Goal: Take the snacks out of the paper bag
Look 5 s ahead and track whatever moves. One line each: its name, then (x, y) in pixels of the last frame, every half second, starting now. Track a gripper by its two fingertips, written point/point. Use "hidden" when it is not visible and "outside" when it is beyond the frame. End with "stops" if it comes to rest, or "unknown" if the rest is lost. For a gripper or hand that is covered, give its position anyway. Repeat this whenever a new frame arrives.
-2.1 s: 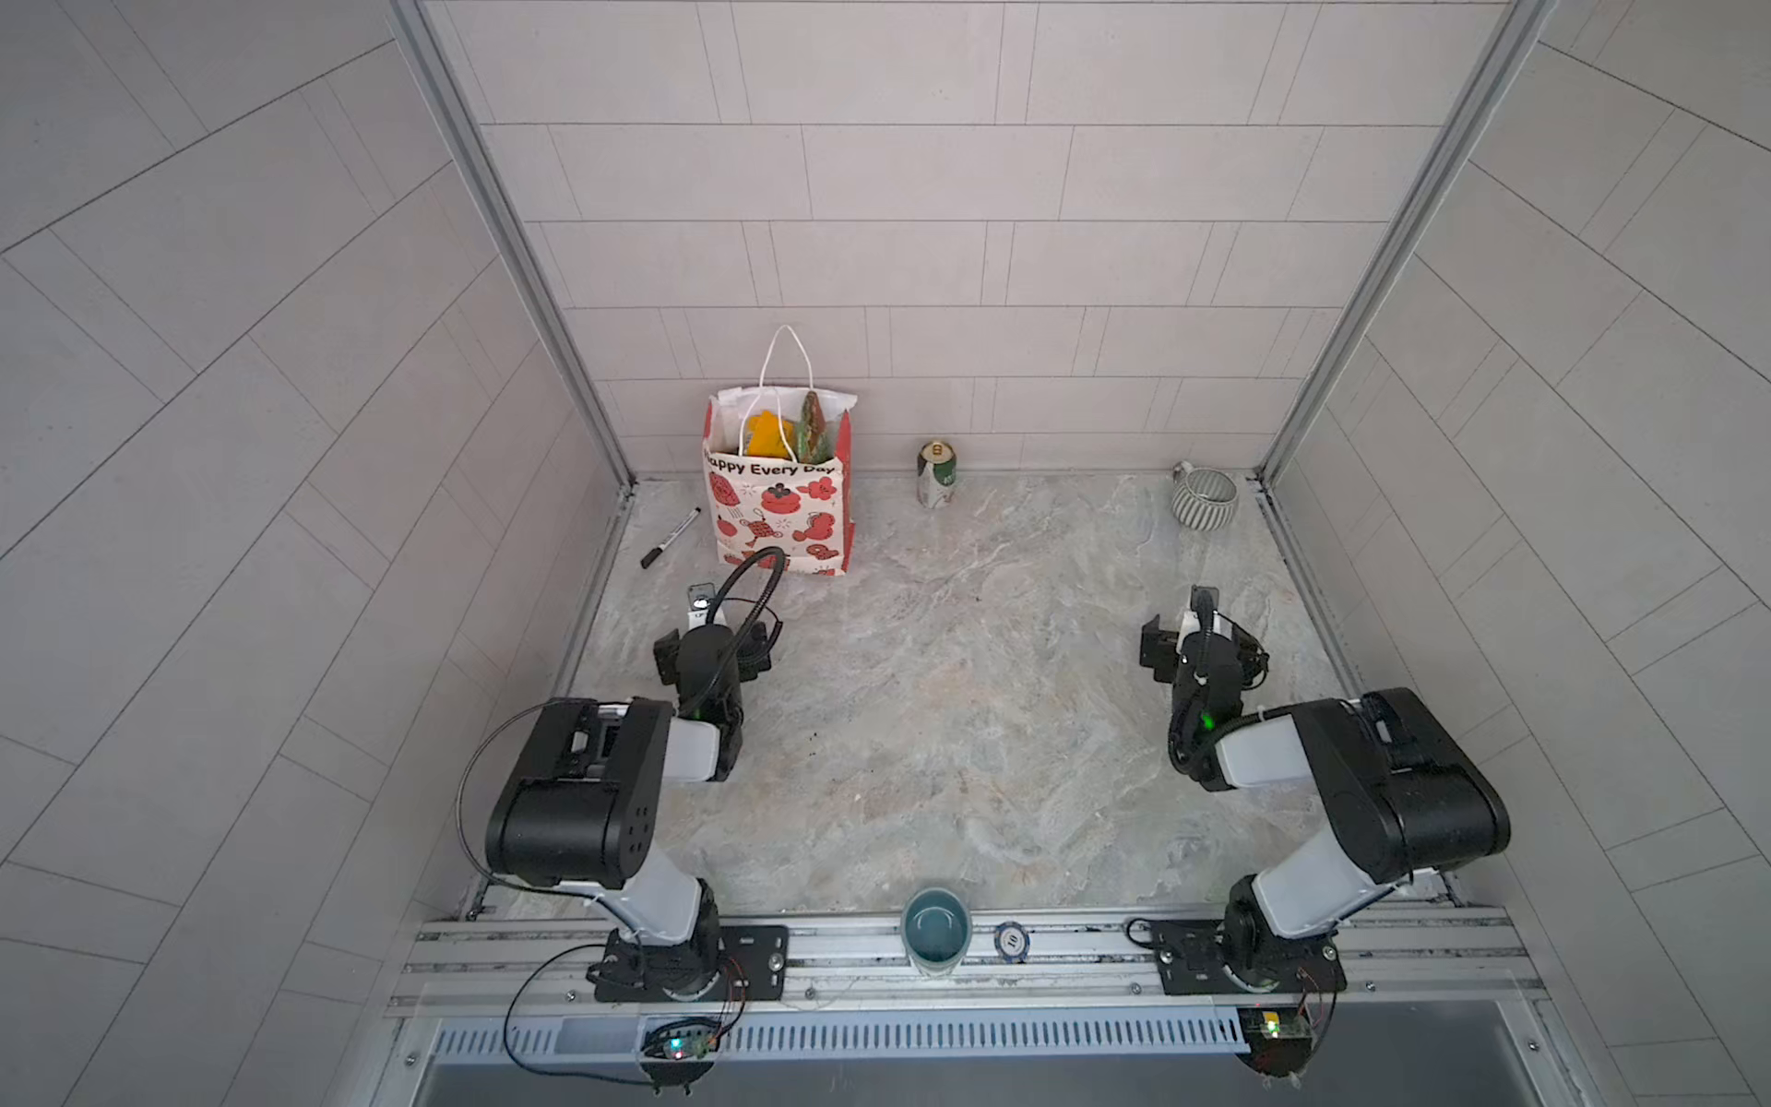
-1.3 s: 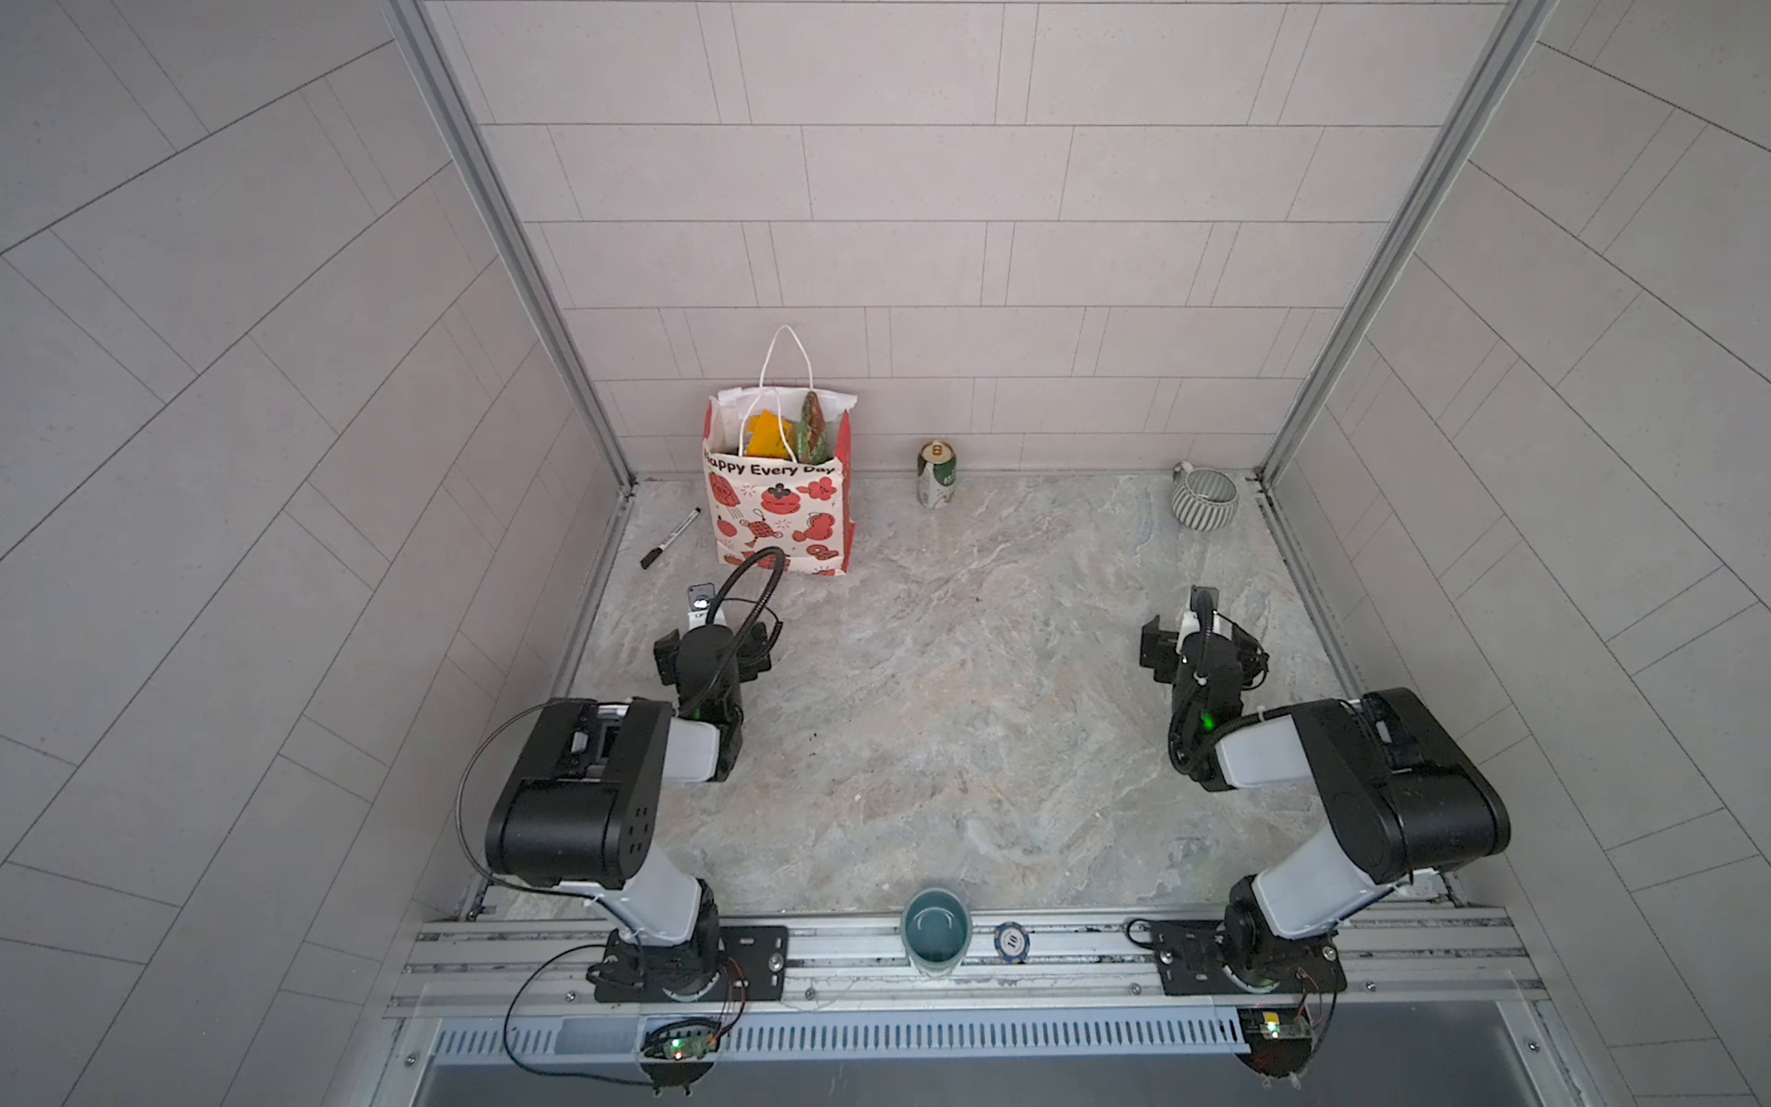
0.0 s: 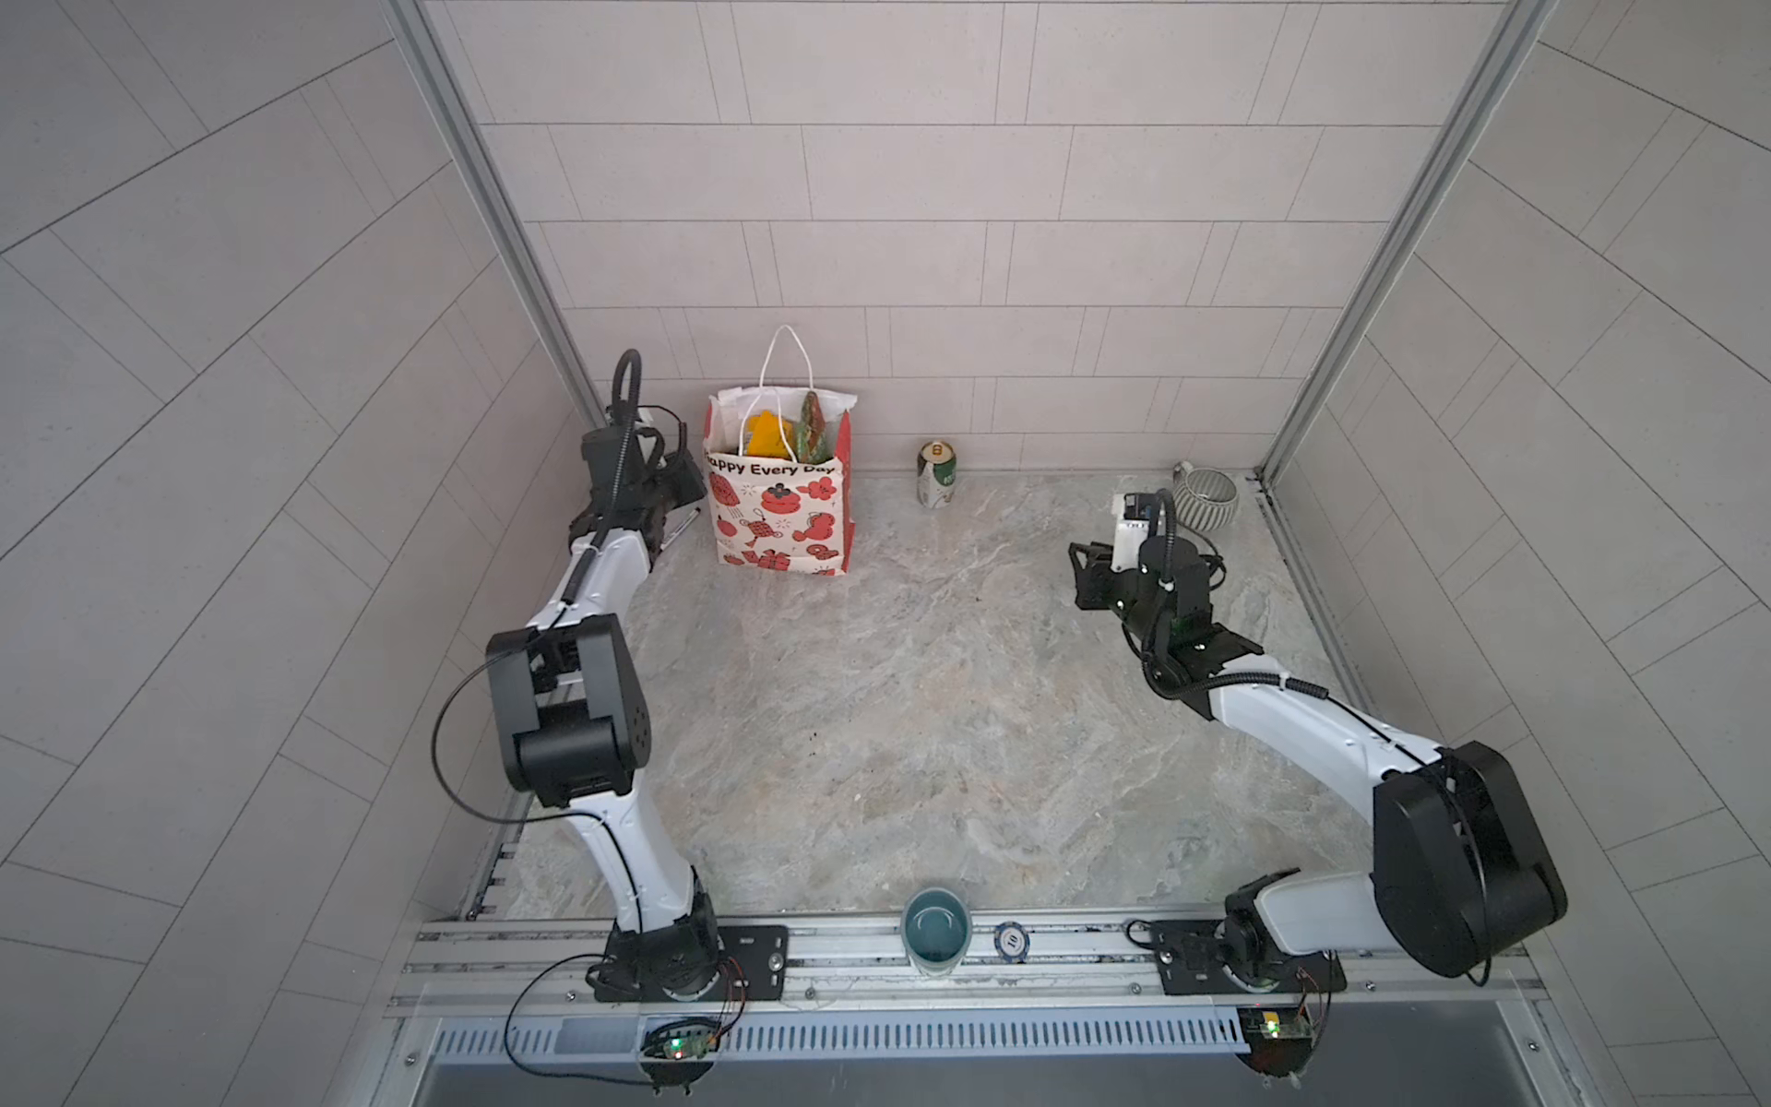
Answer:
strawberry-print paper bag: (778, 482) (780, 482) (780, 482) (780, 482) (783, 482) (809, 495) (851, 516) (871, 521) (904, 526) (955, 529) (955, 529)
green snack packet: (805, 448) (805, 448) (805, 448) (805, 448) (811, 451) (843, 465) (889, 488) (905, 493) (940, 493) (990, 493) (986, 493)
yellow snack packet: (769, 446) (769, 446) (769, 446) (769, 446) (775, 448) (805, 462) (846, 485) (859, 491) (887, 496) (937, 501) (933, 501)
left gripper: (692, 457)/(706, 490) (701, 438)/(710, 464) (700, 442)/(706, 469) (707, 445)/(710, 475) (719, 448)/(719, 479) (745, 467)/(743, 495) (781, 499)/(780, 527) (800, 529)/(800, 559) (836, 539)/(835, 570) (889, 537)/(881, 569) (863, 551)/(859, 579)
right gripper: (1076, 584)/(1071, 545) (1053, 602)/(1041, 566) (1053, 613)/(1037, 577) (1045, 614)/(1026, 581) (1038, 606)/(1018, 573) (1033, 597)/(1016, 564) (1030, 582)/(1013, 546) (1029, 578)/(1015, 540) (1037, 578)/(1023, 539) (1064, 573)/(1053, 534) (1056, 559)/(1045, 534)

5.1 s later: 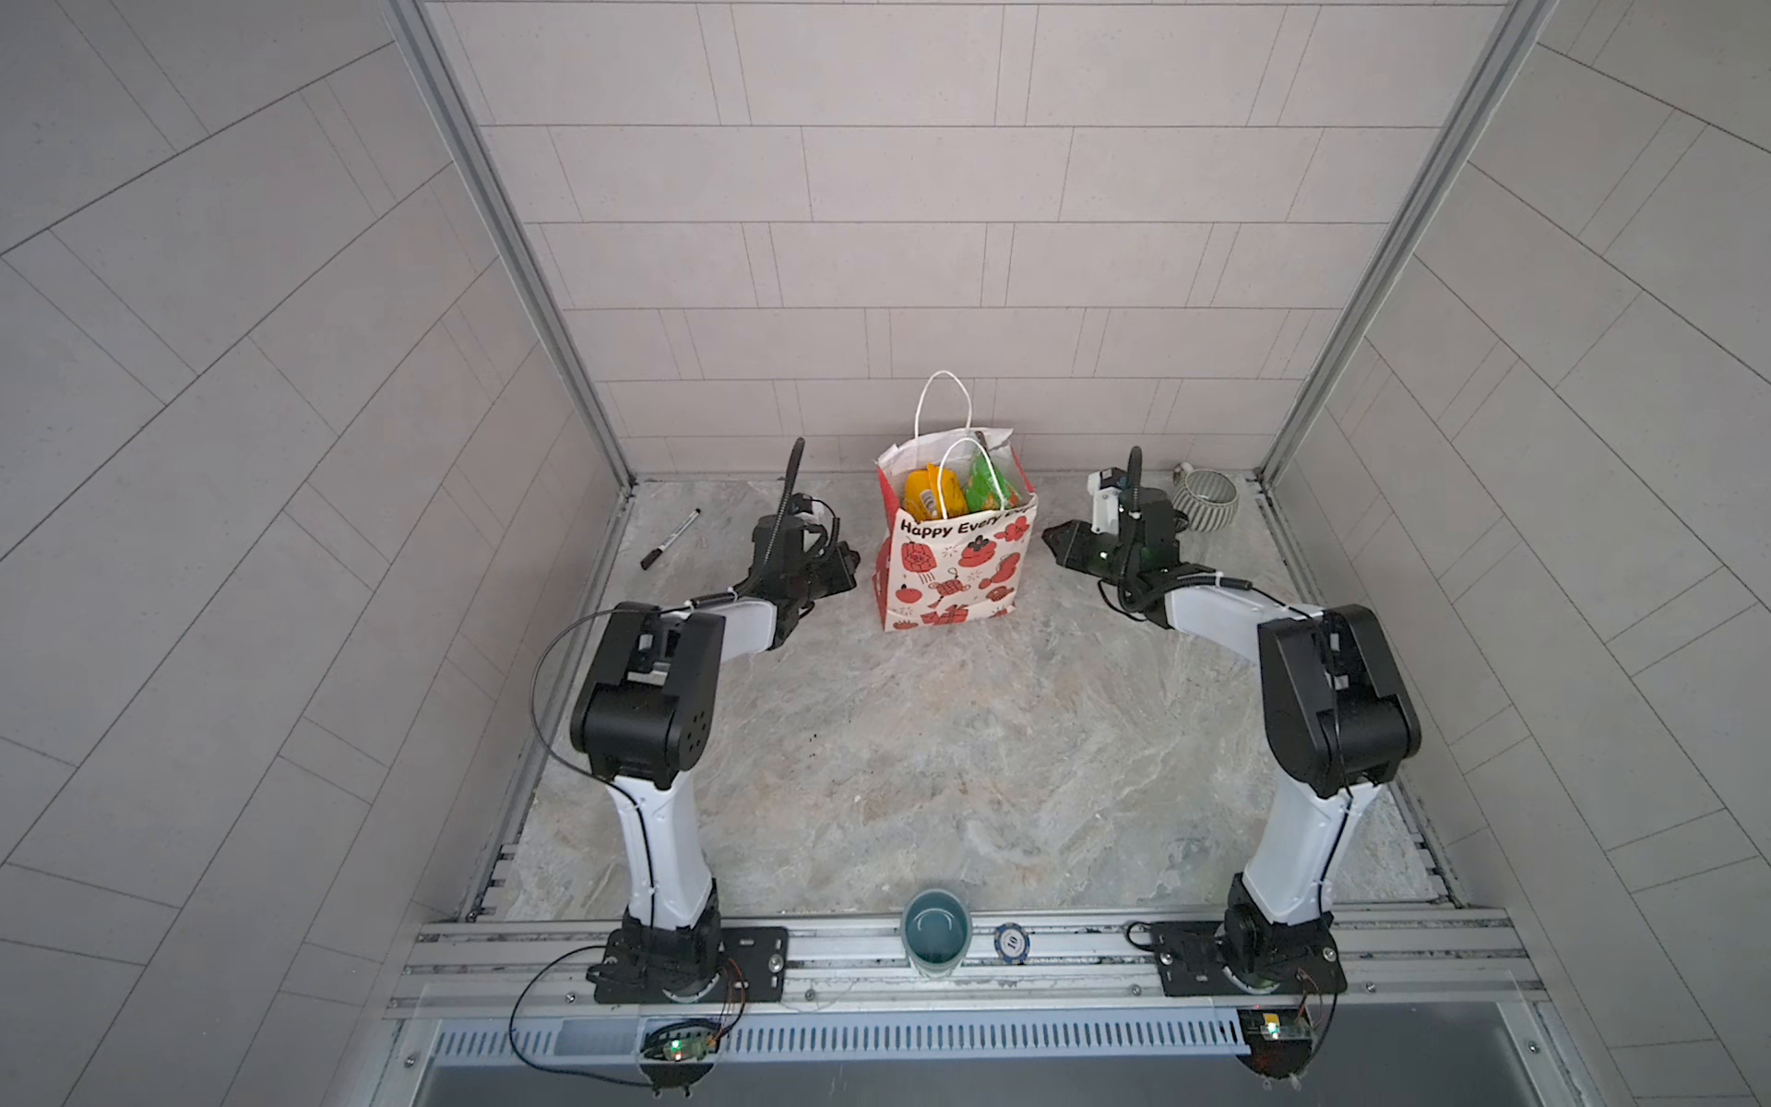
green snack packet: (985, 493) (977, 495) (967, 509) (992, 519) (999, 520) (999, 520) (999, 520) (999, 520) (999, 520) (999, 521) (996, 541)
yellow snack packet: (933, 501) (924, 501) (922, 508) (944, 516) (949, 518) (949, 518) (949, 518) (949, 518) (949, 518) (949, 518) (949, 538)
left gripper: (858, 553)/(855, 581) (875, 553)/(869, 578) (865, 556)/(862, 581) (883, 561)/(881, 588) (897, 418)/(879, 459) (923, 417)/(901, 454) (946, 452)/(924, 482) (946, 458)/(919, 487) (945, 466)/(916, 493) (940, 471)/(916, 493) (937, 488)/(913, 511)
right gripper: (1054, 556)/(1043, 534) (1027, 581)/(1021, 559) (1032, 591)/(1018, 563) (1099, 581)/(1091, 542) (1093, 583)/(1083, 544) (1074, 603)/(1058, 566) (1058, 623)/(1039, 587) (1055, 622)/(1037, 586) (1059, 621)/(1042, 585) (1064, 632)/(1047, 594) (1040, 665)/(1024, 636)

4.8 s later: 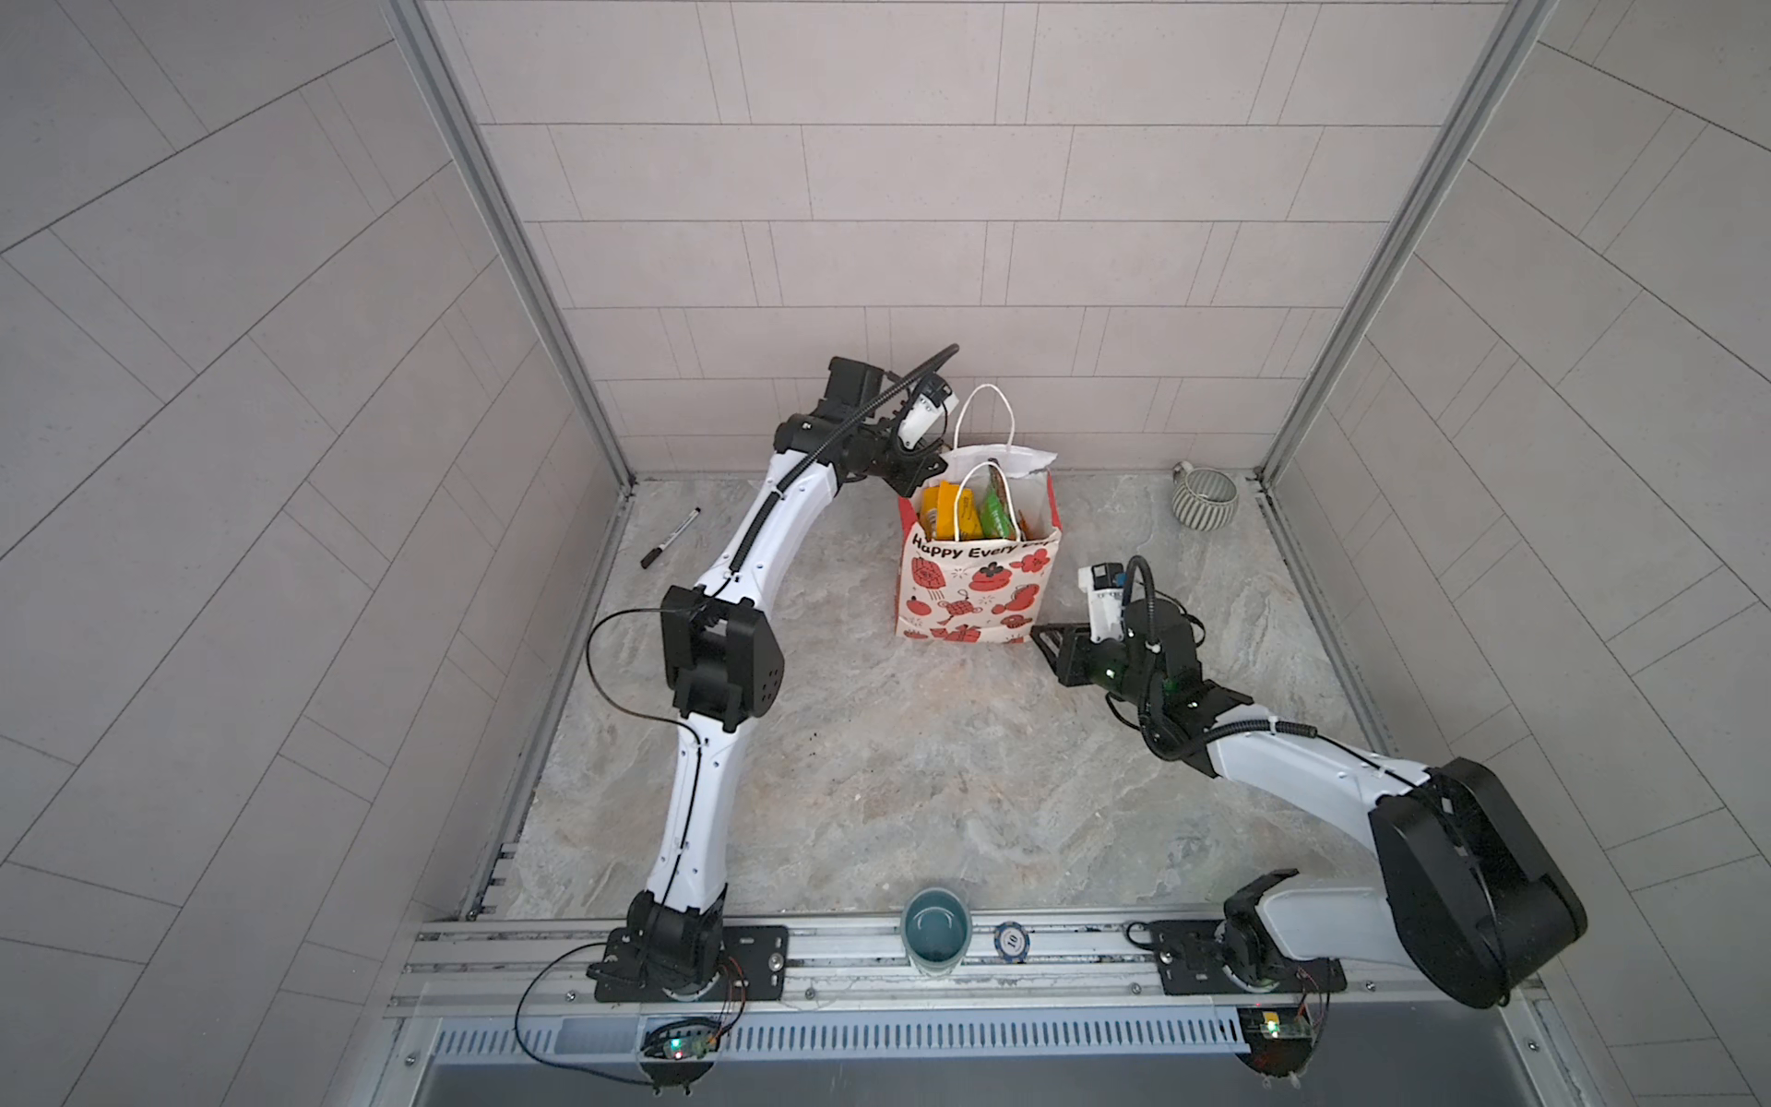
strawberry-print paper bag: (977, 545) (977, 559) (982, 570) stops
green snack packet: (996, 523) (996, 562) (1005, 587) (1004, 590) (1002, 593) (1004, 594) (1007, 592) (1018, 576) (1107, 509) (1198, 518) (1224, 541)
yellow snack packet: (949, 520) (949, 559) (955, 589) stops
left gripper: (935, 476)/(916, 498) (938, 501)/(910, 526) (935, 523)/(908, 551) stops
right gripper: (1049, 659)/(1032, 628) (1029, 673)/(1015, 645) (1088, 678)/(1074, 639) (1118, 580)/(1096, 532) (1042, 609)/(1021, 571) (1015, 607)/(999, 577) (1010, 604)/(999, 578) (1032, 573)/(1018, 548) (1143, 509)/(1132, 487) (1231, 523)/(1226, 501) (1256, 549)/(1253, 530)

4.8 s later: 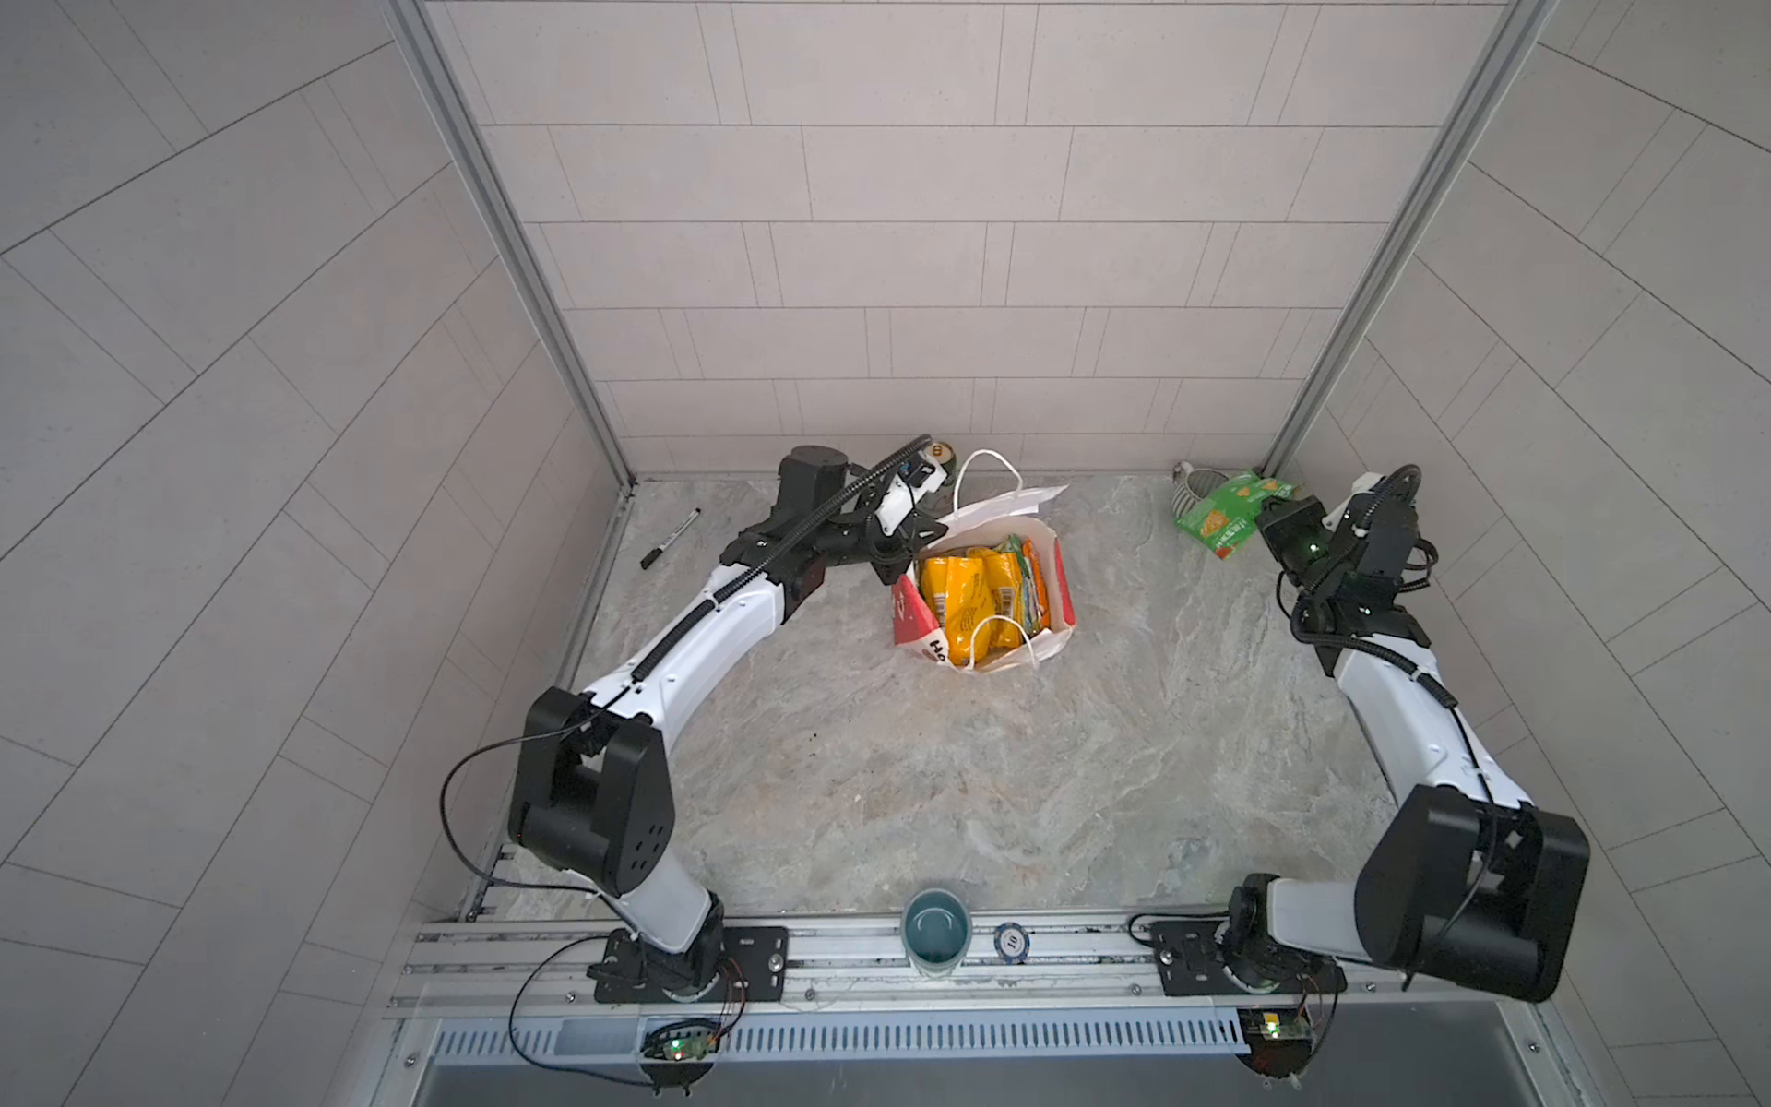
green snack packet: (1231, 512) (1209, 598) stops
right gripper: (1265, 520)/(1262, 501) (1240, 606)/(1237, 589) (1234, 614)/(1235, 597) (1240, 615)/(1246, 591) (1225, 555)/(1227, 518) (1121, 541)/(1105, 496) (1027, 589)/(1005, 545) (981, 612)/(962, 574) (953, 616)/(938, 583) (956, 615)/(946, 588) (965, 610)/(958, 587)

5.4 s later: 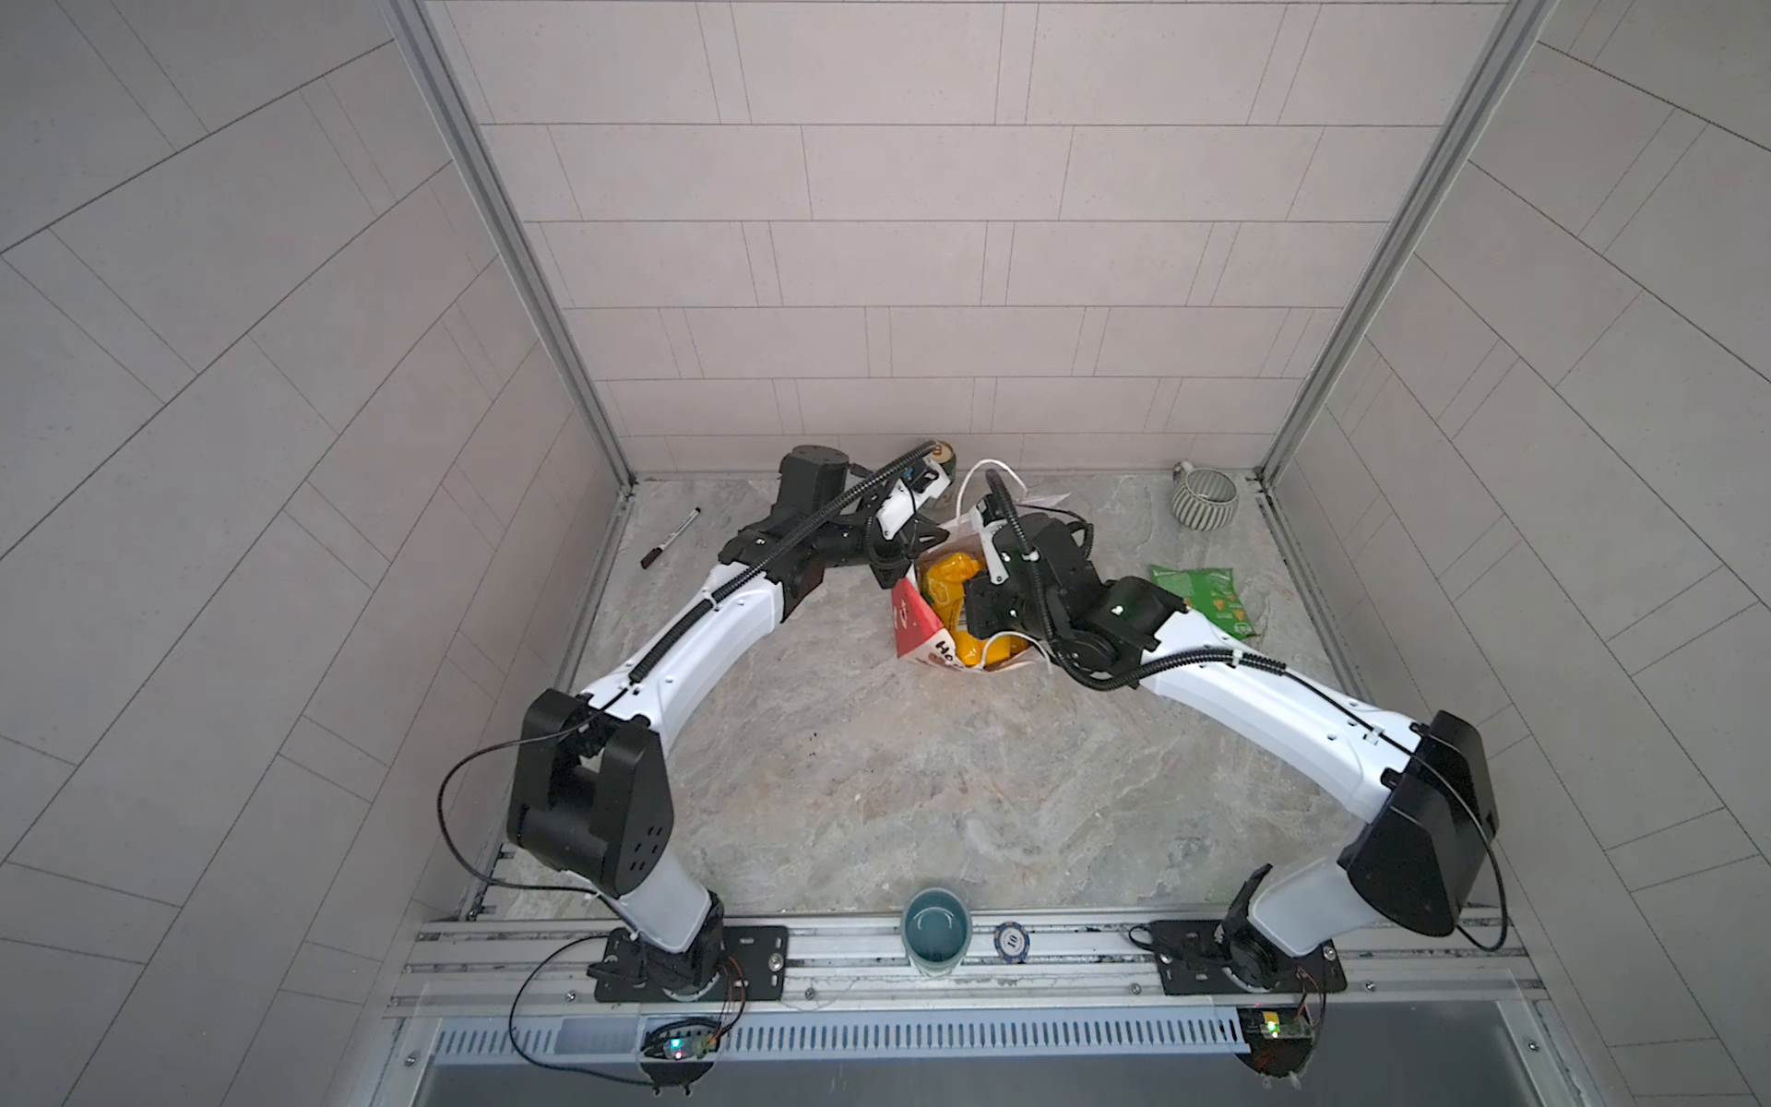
yellow snack packet: (969, 609) (971, 603) (1032, 570) (1115, 529) (1198, 487) (1174, 519) (1143, 556) (1121, 577) (1125, 585) stops
right gripper: (971, 606)/(966, 584) (980, 596)/(970, 574) (1049, 565)/(1039, 542) (1140, 525)/(1132, 501) (1231, 484)/(1225, 459) (1200, 521)/(1197, 497) (1161, 564)/(1160, 541) (1136, 589)/(1137, 566) (1148, 604)/(1152, 574) (1148, 585)/(1149, 550) (1121, 560)/(1122, 527)

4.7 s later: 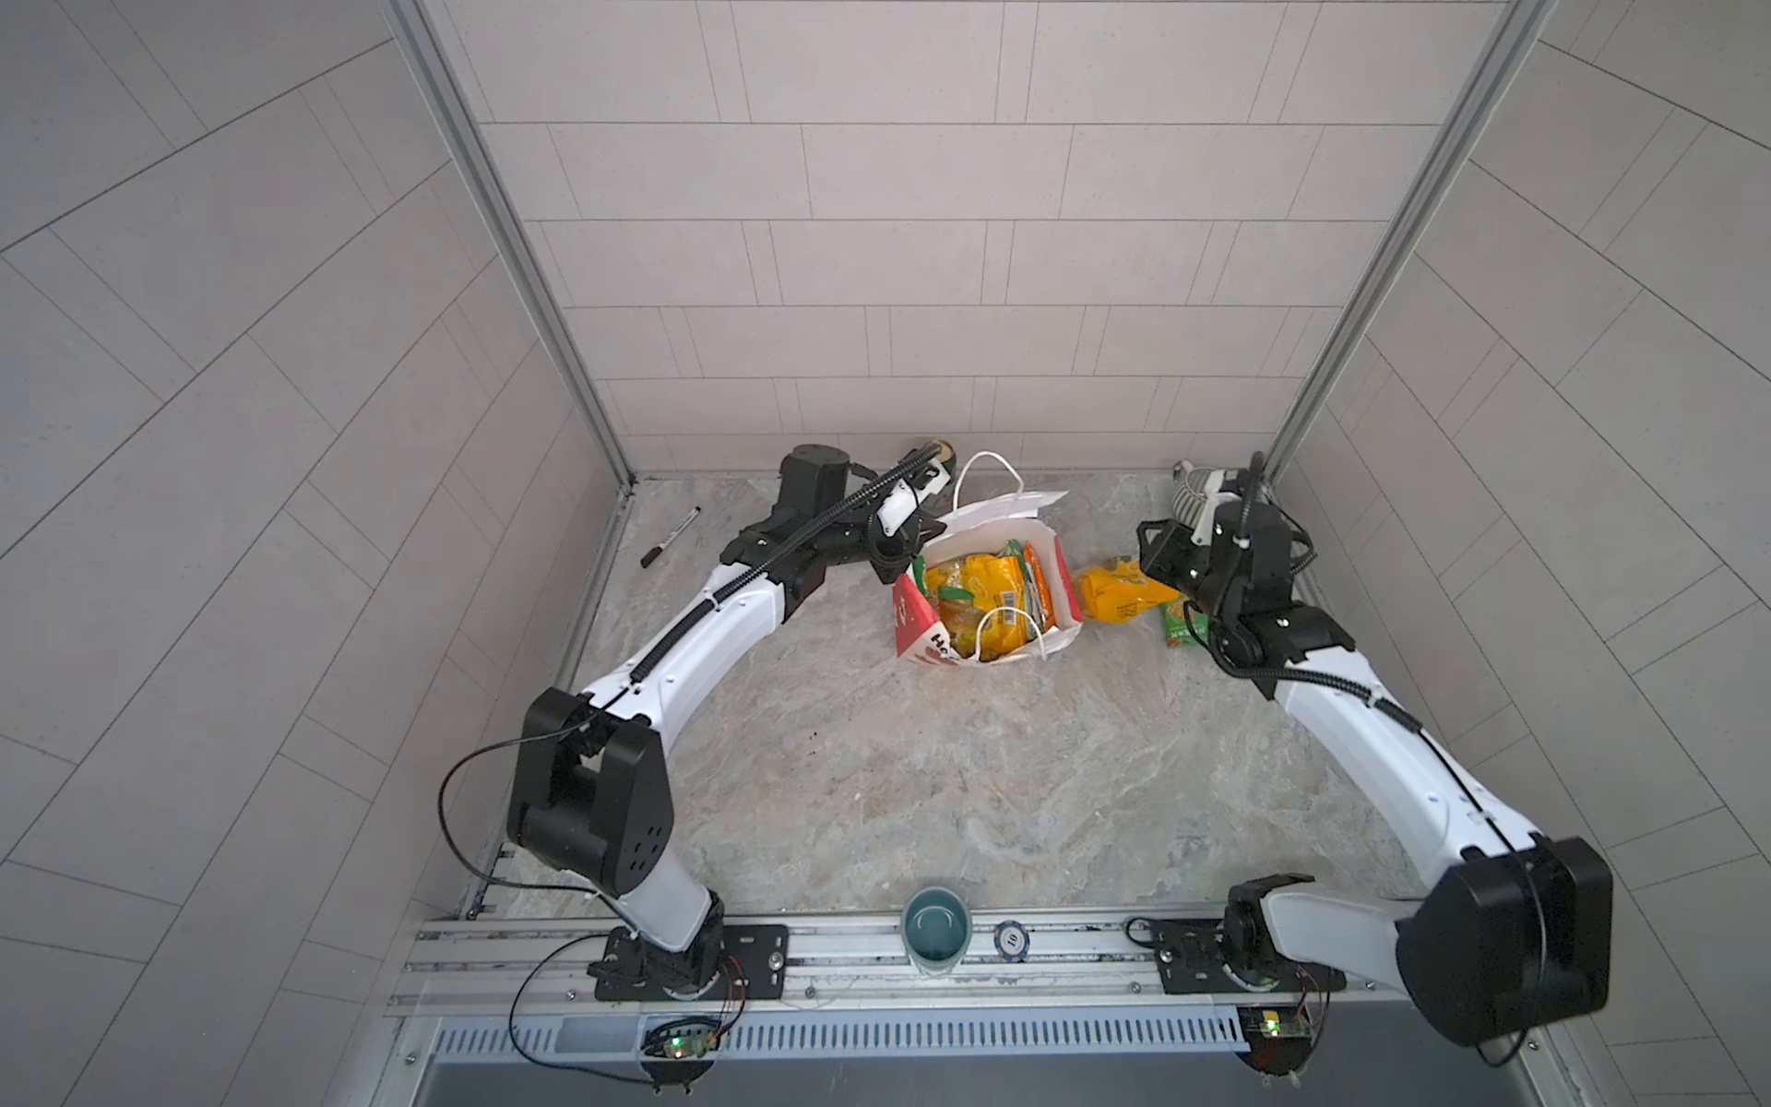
strawberry-print paper bag: (988, 581) (988, 581) (988, 581) (988, 581) (988, 581) (988, 581) (988, 581) (984, 580) (966, 573) (952, 570) (954, 582)
yellow snack packet: (1126, 589) (1121, 595) (1114, 620) (1114, 628) (1114, 626) (1111, 608) (1110, 595) stops
left gripper: (941, 534)/(913, 559) (941, 534)/(913, 559) (941, 534)/(913, 559) (941, 534)/(913, 559) (941, 534)/(913, 559) (941, 534)/(913, 559) (941, 534)/(913, 559) (937, 535)/(910, 560) (919, 541)/(892, 566) (902, 549)/(876, 575) (891, 569)/(868, 599)
right gripper: (1143, 562)/(1140, 526) (1101, 559)/(1107, 529) (1108, 632)/(1109, 599) (1108, 684)/(1113, 650) (1103, 691)/(1108, 658) (1098, 668)/(1103, 637) (1094, 662)/(1101, 628) (1088, 702)/(1103, 667) (1037, 670)/(1056, 641) (1011, 635)/(1032, 610) (1086, 588)/(1099, 558)

